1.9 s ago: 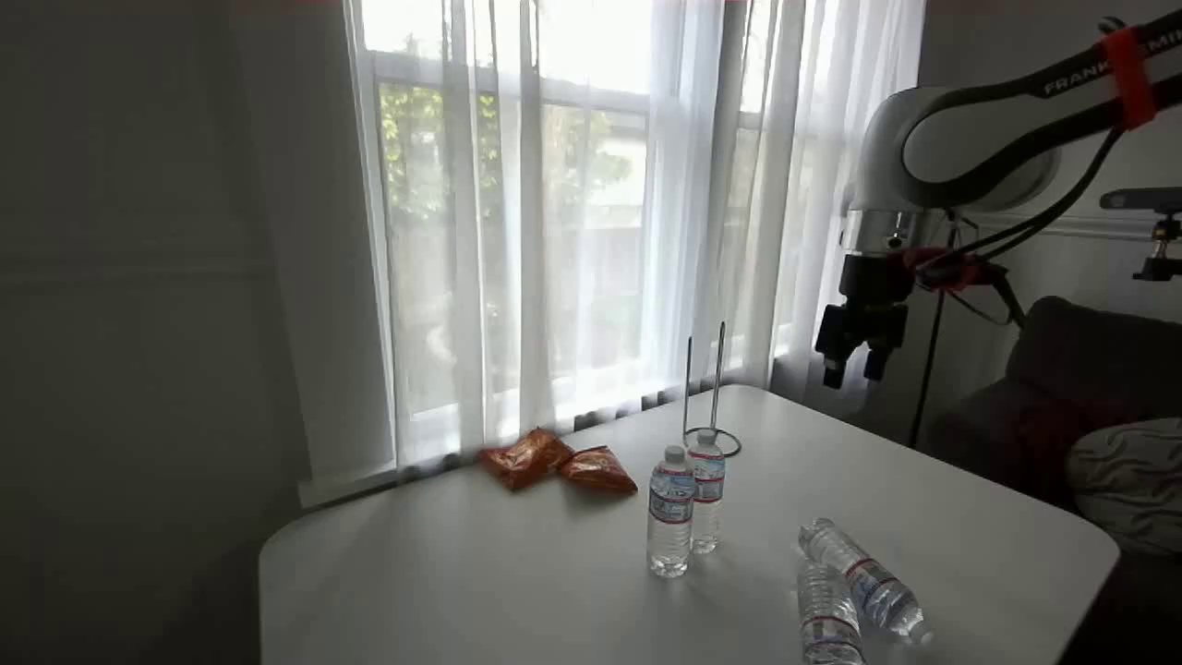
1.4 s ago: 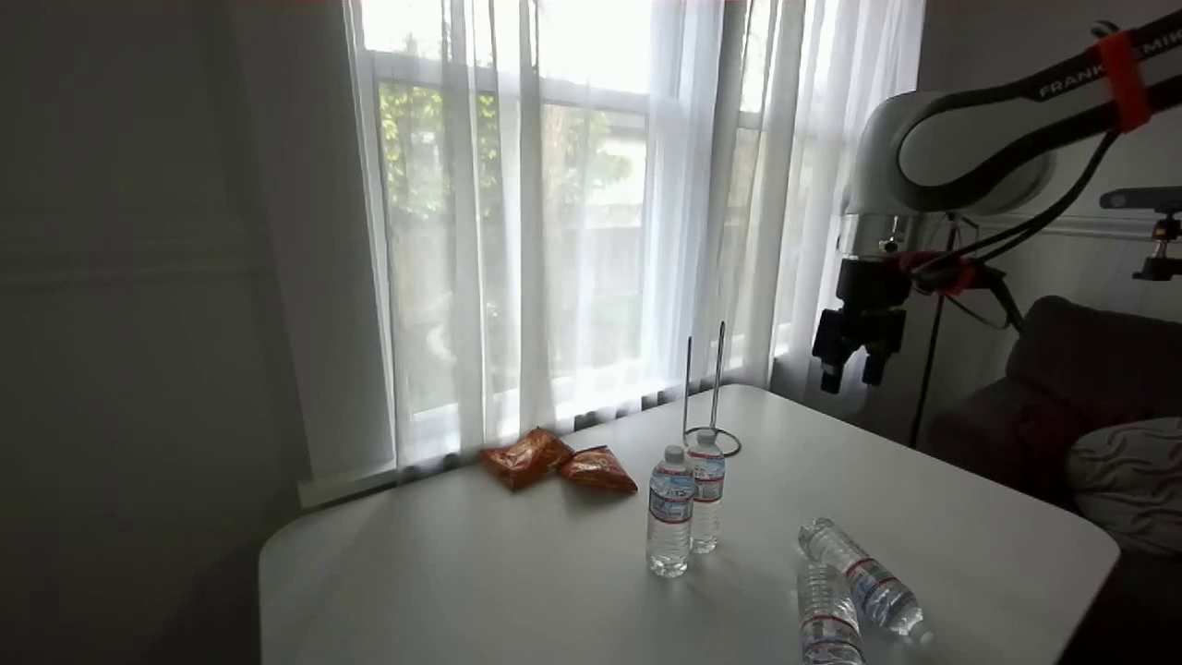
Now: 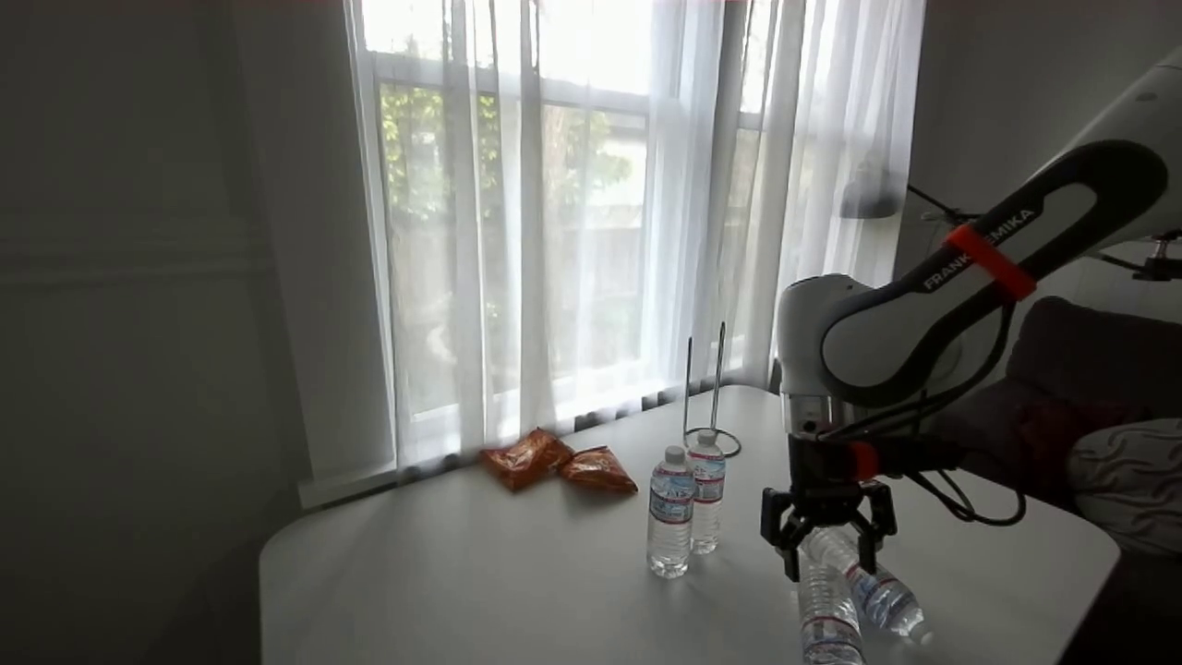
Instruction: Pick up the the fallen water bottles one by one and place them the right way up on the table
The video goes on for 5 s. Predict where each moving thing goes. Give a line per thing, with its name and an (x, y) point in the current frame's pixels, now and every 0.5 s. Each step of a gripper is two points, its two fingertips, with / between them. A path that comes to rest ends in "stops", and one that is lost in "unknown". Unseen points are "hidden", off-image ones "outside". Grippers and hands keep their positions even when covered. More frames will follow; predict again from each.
clear water bottle: (829, 623) (829, 623) (829, 623) (829, 623) (822, 626) (814, 626) (801, 618) (802, 607) (805, 595) (805, 605) (805, 615)
gripper: (866, 569)/(796, 576) (870, 596)/(798, 600) (859, 619)/(785, 617) (863, 640)/(787, 636) (851, 648)/(803, 644) (834, 641)/(792, 630) (826, 633)/(783, 613) (825, 610)/(782, 584) (830, 621)/(787, 590) (839, 640)/(793, 610) (836, 648)/(790, 616)

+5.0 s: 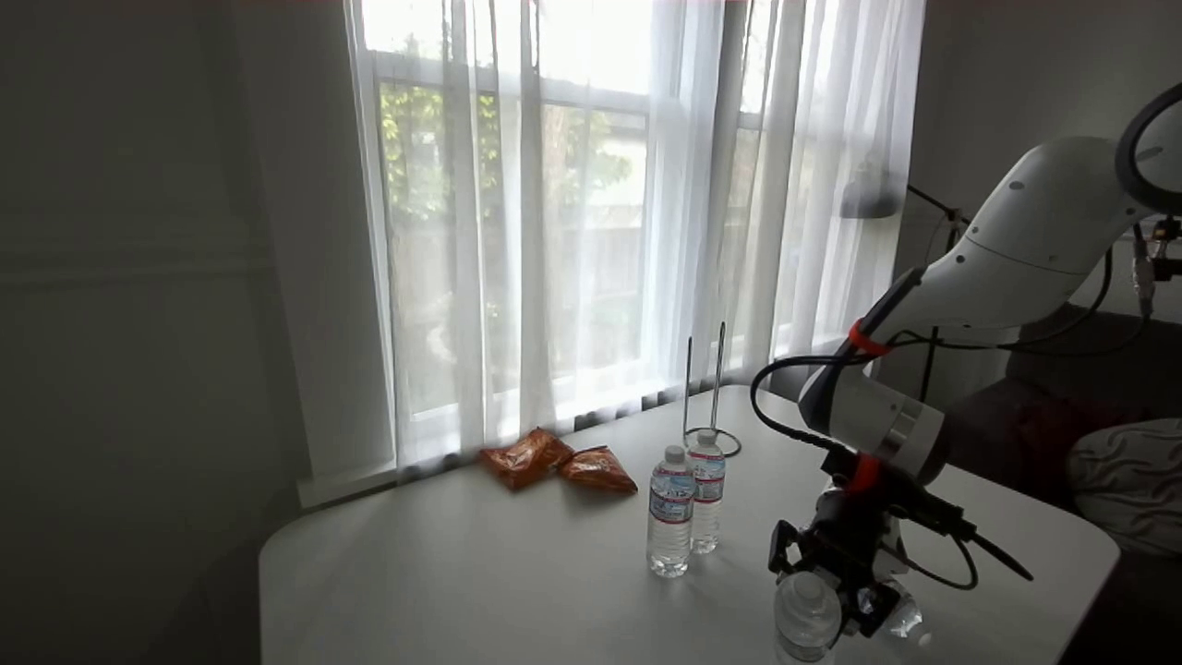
clear water bottle: (805, 615) (793, 610) (782, 609) (771, 608) (763, 605) (767, 593) (774, 593) stops
clear water bottle: (866, 580) (863, 575) (864, 572) (867, 569) (868, 567) (871, 567) (873, 567) (862, 568) (833, 574) (804, 580) (788, 584)
gripper: (836, 648)/(790, 616) (823, 634)/(779, 603) (806, 631)/(763, 601) (798, 632)/(755, 604) (795, 624)/(747, 595) (818, 625)/(741, 583) (830, 622)/(753, 585) (849, 585)/(776, 557) (876, 539)/(807, 522) (892, 522)/(830, 521) (859, 546)/(798, 534)

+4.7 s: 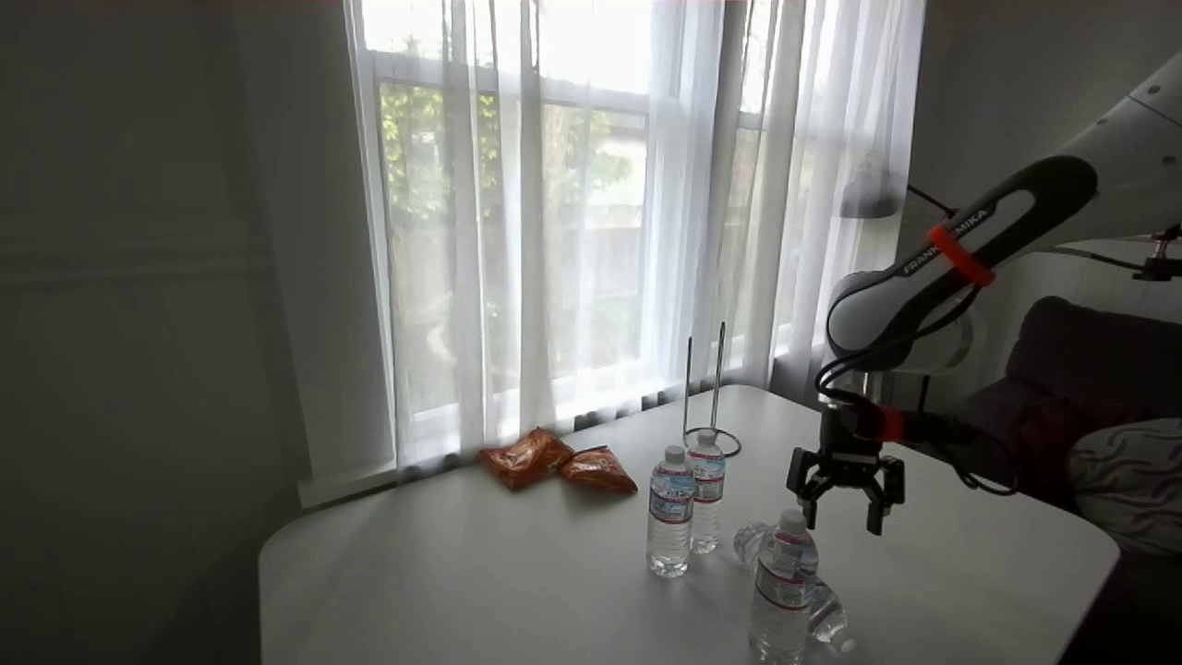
clear water bottle: (790, 584) (786, 585) (783, 586) (784, 585) (788, 581) (810, 575) (852, 570) (876, 557) (879, 550) stops
gripper: (874, 531)/(813, 528) (850, 551)/(790, 537) (840, 570)/(781, 555) (836, 591)/(779, 581) (817, 593)/(781, 588) (835, 588)/(805, 583) (885, 582)/(852, 574) (909, 560)/(872, 544) (908, 561)/(871, 543) (914, 570)/(876, 552) (913, 559)/(876, 541)

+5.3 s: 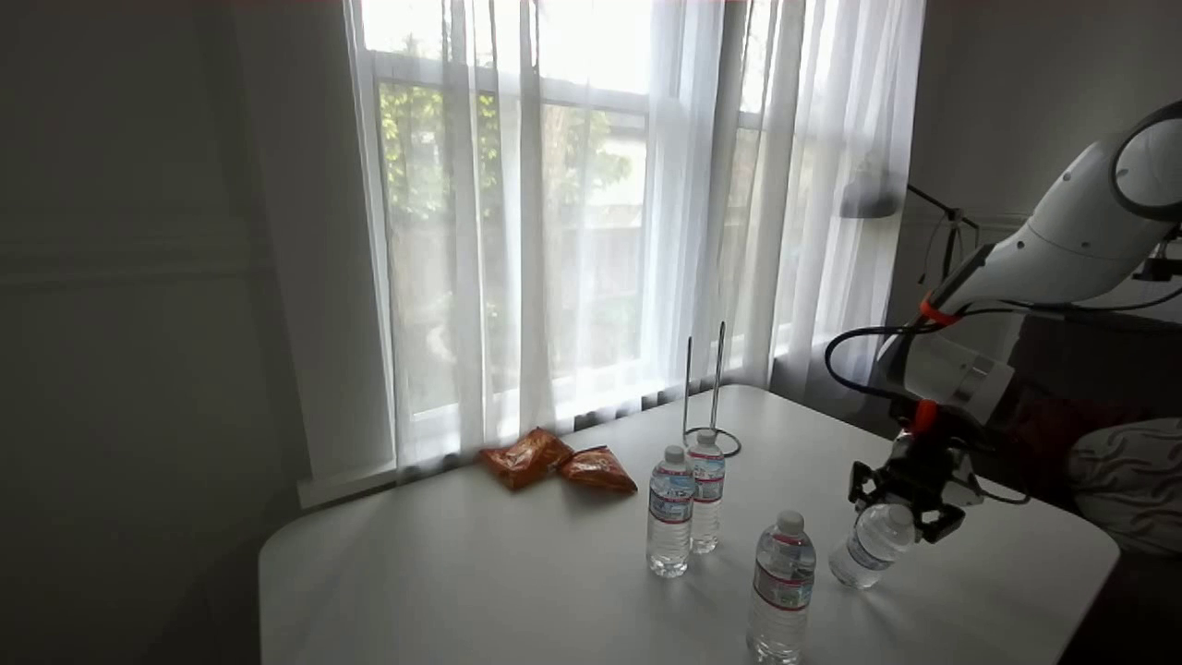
gripper: (904, 551)/(867, 532) (886, 541)/(852, 525) (881, 539)/(847, 526) (883, 533)/(850, 522) (905, 535)/(848, 516) (931, 530)/(865, 510) (952, 472)/(880, 458) (969, 405)/(890, 398) (960, 373)/(883, 373) (902, 373)/(832, 371) (838, 398)/(773, 374)

